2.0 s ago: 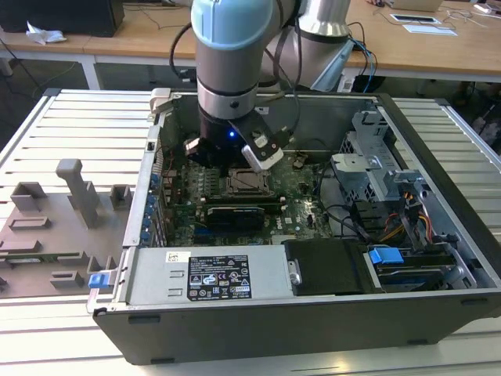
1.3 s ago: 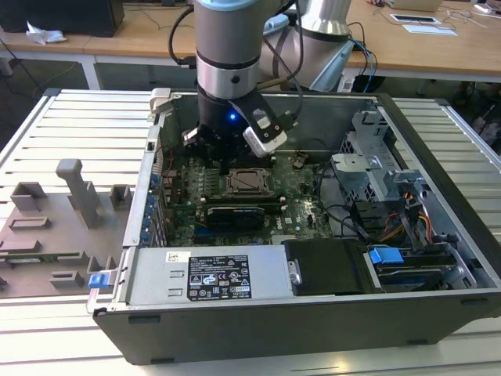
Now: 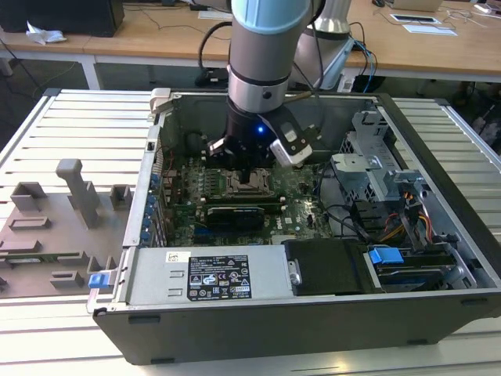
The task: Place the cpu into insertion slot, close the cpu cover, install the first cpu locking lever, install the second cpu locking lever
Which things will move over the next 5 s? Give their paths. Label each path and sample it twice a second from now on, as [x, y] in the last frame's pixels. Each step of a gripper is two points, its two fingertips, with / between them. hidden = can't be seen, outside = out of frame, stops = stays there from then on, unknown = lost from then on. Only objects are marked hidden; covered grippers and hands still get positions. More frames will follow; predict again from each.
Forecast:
gripper: [245, 181]/[244, 181] [244, 187]/[244, 187] [243, 191]/[243, 191] [238, 193]/[238, 193] [233, 195]/[233, 195] [227, 195]/[227, 195] [225, 195]/[224, 195] [224, 193]/[224, 193] [224, 194]/[224, 194] [224, 193]/[224, 193] [226, 186]/[226, 186]

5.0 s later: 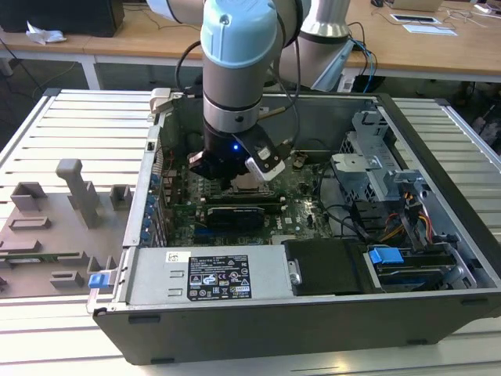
gripper: [226, 186]/[226, 186] [233, 184]/[233, 184] [242, 183]/[242, 183] [243, 182]/[242, 182] [243, 181]/[242, 182] [243, 181]/[243, 181] [244, 181]/[244, 181] [245, 180]/[245, 180] [246, 179]/[246, 179] [247, 175]/[246, 175] [247, 171]/[247, 172]

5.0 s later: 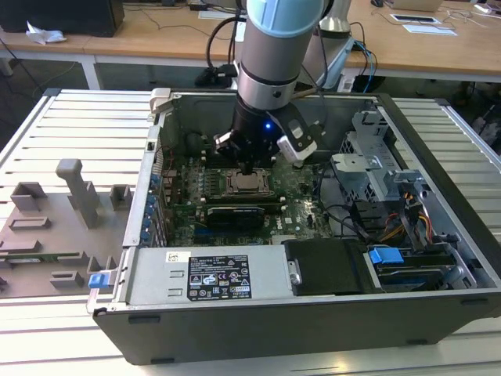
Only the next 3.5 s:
gripper: [247, 171]/[247, 172] [247, 166]/[247, 166] [248, 161]/[248, 161] [248, 159]/[248, 159] [248, 157]/[248, 157] [248, 155]/[248, 155] [249, 150]/[248, 150] [249, 147]/[249, 147]

